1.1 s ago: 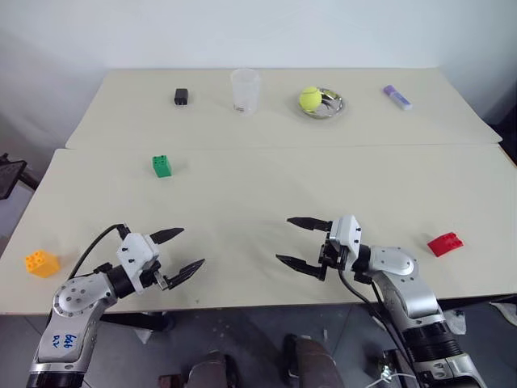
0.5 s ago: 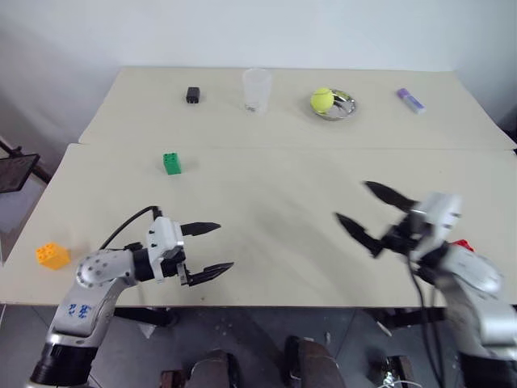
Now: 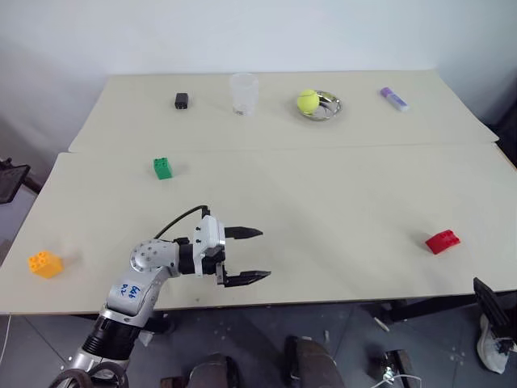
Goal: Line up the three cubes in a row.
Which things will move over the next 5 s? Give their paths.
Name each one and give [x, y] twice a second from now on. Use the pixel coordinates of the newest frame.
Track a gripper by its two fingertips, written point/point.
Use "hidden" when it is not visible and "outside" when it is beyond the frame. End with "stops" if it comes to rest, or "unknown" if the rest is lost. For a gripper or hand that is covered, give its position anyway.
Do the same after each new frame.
red cube: [442, 241] [443, 241] [435, 239] [377, 235] [308, 236] [295, 236] stops
green cube: [162, 167] [162, 167] [162, 167] [162, 167] [162, 167] [166, 167] [169, 166] [186, 181] [215, 205] [245, 230] [251, 235]
left gripper: [263, 233]/[271, 272] [259, 238]/[267, 278] [251, 238]/[260, 276] [232, 235]/[245, 270] [210, 233]/[229, 265] [134, 217]/[169, 224] [139, 182]/[172, 182] [172, 172]/[198, 177] [209, 196]/[225, 207] [246, 220]/[252, 237] [218, 207]/[231, 232]
right gripper: [514, 263]/[475, 277] [479, 245]/[448, 257] [438, 232]/[417, 242] [377, 225]/[367, 242] [303, 220]/[303, 249] [326, 200]/[317, 234] [339, 196]/[323, 232] [338, 200]/[322, 236] [347, 209]/[331, 242] [357, 217]/[340, 248] [344, 217]/[329, 251]

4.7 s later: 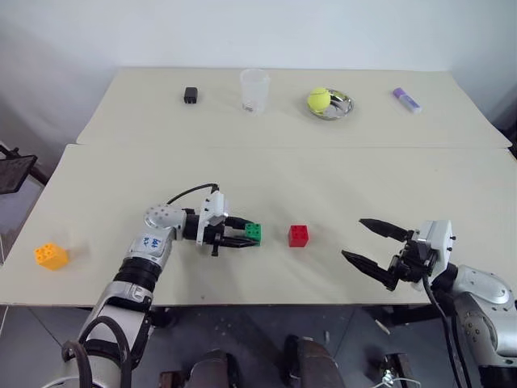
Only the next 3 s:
orange cube: [51, 258] [45, 261] [50, 259] [46, 260] [51, 255] [171, 227] [211, 234]
left gripper: [255, 224]/[259, 242] [193, 196]/[212, 226] [37, 270]/[76, 266] [16, 266]/[59, 248] [36, 258]/[65, 243] [170, 222]/[181, 234] [214, 224]/[219, 243]
right gripper: [359, 221]/[341, 251] [334, 215]/[321, 250] [295, 215]/[292, 261] [284, 219]/[283, 267] [293, 217]/[288, 262] [328, 219]/[317, 258] [343, 228]/[328, 266]

